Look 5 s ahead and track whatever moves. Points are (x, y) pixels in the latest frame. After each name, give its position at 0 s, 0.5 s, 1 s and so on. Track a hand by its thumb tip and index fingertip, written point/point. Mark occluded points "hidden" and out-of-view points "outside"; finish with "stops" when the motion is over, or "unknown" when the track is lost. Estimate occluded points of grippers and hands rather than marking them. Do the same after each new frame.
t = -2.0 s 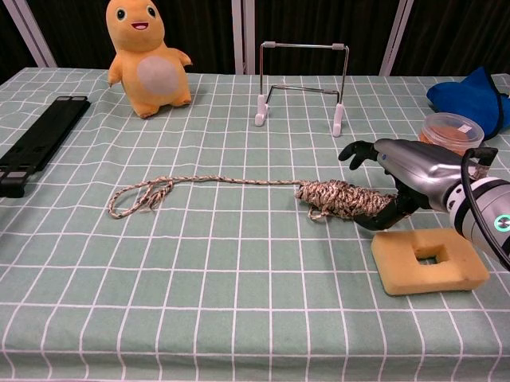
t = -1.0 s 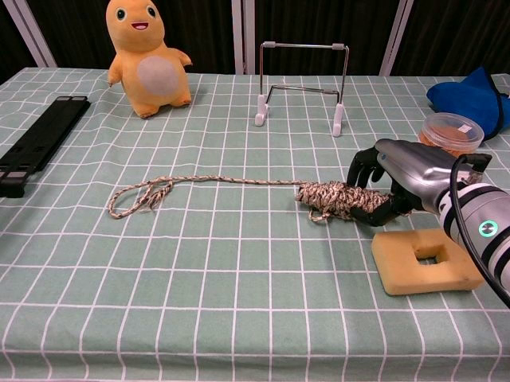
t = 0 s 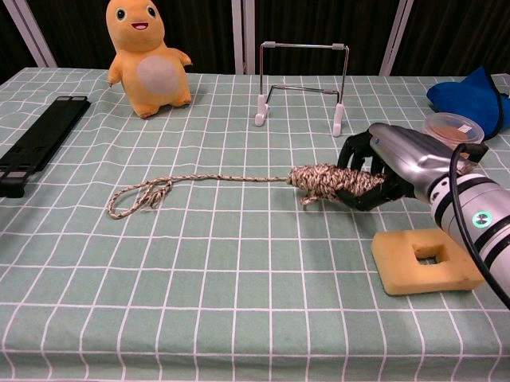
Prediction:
braided rope bundle: (298, 183) (301, 80) (301, 44) (308, 47) (310, 46) (310, 46) (312, 45) (315, 42) (314, 39) (308, 36) (294, 20)
left robot hand: outside outside (75, 169)/(96, 99) (146, 195)/(159, 146) (189, 212)/(199, 178) (202, 208)/(209, 184) (215, 203)/(215, 185) (213, 202)/(213, 188) (204, 193)/(200, 186) (174, 183)/(167, 176) (95, 115)/(84, 108)
right robot hand: (338, 193)/(340, 169) (333, 71)/(341, 43) (401, 0)/(414, 0) (393, 0)/(406, 0) (390, 0)/(404, 0) (393, 0)/(407, 0) (389, 0)/(402, 0) (388, 0)/(402, 0) (389, 0)/(402, 0) (396, 0)/(409, 0) (399, 0)/(412, 0)

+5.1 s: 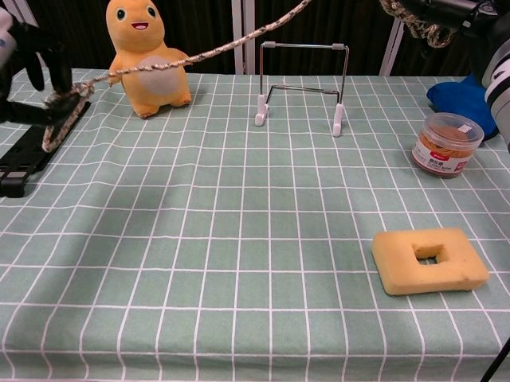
braided rope bundle: (291, 16) (327, 32) (311, 25) (250, 24) (182, 30) (166, 37) (243, 20) (306, 7) (191, 17) (255, 41) (245, 31)
left robot hand: (77, 99)/(65, 92) (12, 35)/(3, 24) outside outside outside outside outside outside (60, 11)/(51, 7) (69, 43)/(56, 33) outside
right robot hand: (399, 0)/(413, 0) (426, 0)/(438, 0) (413, 0)/(426, 0) outside (186, 21)/(195, 2) (159, 27)/(174, 3) (211, 0)/(227, 0) outside outside outside outside

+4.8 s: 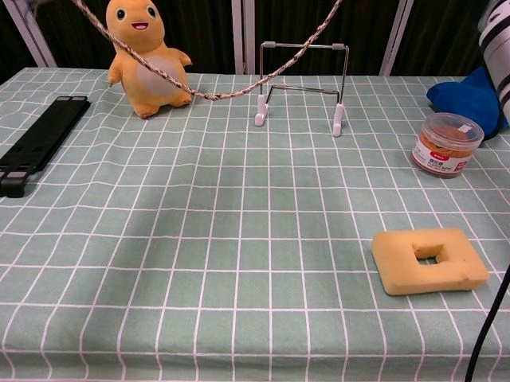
braided rope bundle: (255, 44) (231, 12) (190, 18) (228, 17) (389, 4) (470, 4) (267, 8) (211, 6) (158, 18) (170, 9) (252, 8)
right robot hand: outside outside (184, 15)/(200, 0) (185, 10)/(203, 0) outside outside outside (219, 0)/(233, 0) (170, 30)/(185, 4) (167, 9)/(188, 1) (244, 0)/(265, 0)

